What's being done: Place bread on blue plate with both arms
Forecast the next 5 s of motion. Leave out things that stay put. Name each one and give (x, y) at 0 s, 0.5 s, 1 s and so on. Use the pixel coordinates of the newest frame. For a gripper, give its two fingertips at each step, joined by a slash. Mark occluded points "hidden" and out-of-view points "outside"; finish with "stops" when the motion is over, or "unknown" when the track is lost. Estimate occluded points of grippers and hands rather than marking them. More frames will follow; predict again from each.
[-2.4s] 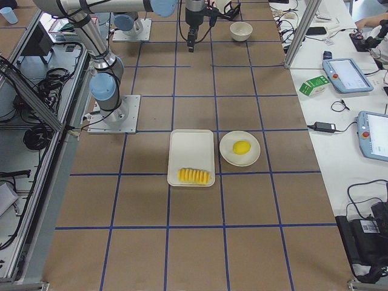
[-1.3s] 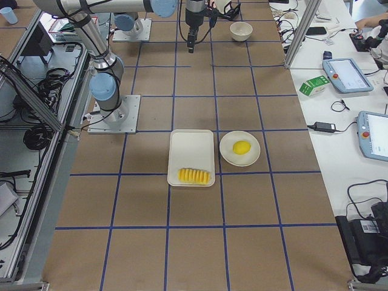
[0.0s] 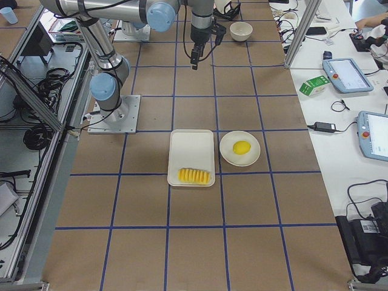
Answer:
yellow ridged bread: (194, 176) (194, 176) (194, 176) (194, 176) (194, 176) (194, 176) (194, 174) (195, 167) (196, 160) (198, 147) (203, 116)
robot's right gripper: (201, 58)/(195, 70) (204, 86)/(200, 101) (204, 120)/(199, 136) (204, 147)/(197, 164) (203, 162)/(197, 178) (200, 166)/(193, 183) (198, 169)/(192, 184) (195, 173)/(193, 179) (195, 169)/(194, 172) (199, 147)/(198, 149) (207, 109)/(207, 110)

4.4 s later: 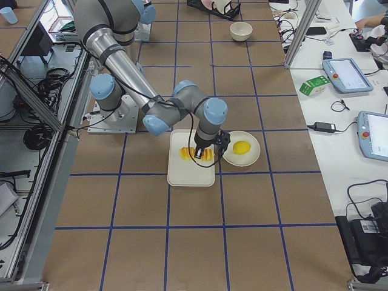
yellow ridged bread: (196, 154) (201, 123) (207, 92) (206, 76) (205, 70) (207, 69) (208, 68) (212, 66) (218, 61) (219, 60) (215, 63)
robot's left gripper: outside outside outside (212, 7)/(212, 7) (215, 34)/(215, 34) (213, 48)/(213, 48) (212, 52)/(213, 52) (219, 39)/(224, 41) (220, 11)/(226, 14) outside outside
robot's right gripper: (198, 153)/(197, 156) (206, 116)/(205, 118) (210, 88)/(210, 90) (206, 72)/(206, 74) (206, 68)/(206, 70) (206, 69)/(206, 70) (206, 68)/(206, 70) (214, 64)/(214, 66) (220, 58)/(220, 60) (219, 57)/(218, 58) (216, 60)/(216, 61)

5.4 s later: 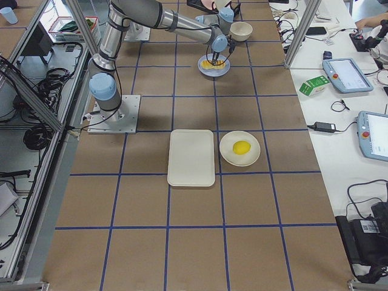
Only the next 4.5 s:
robot's right gripper: (214, 64)/(213, 65) (214, 61)/(212, 67) (218, 55)/(215, 64) (227, 48)/(223, 59) (217, 44)/(215, 57) (209, 41)/(206, 53) (206, 39)/(205, 52) stops

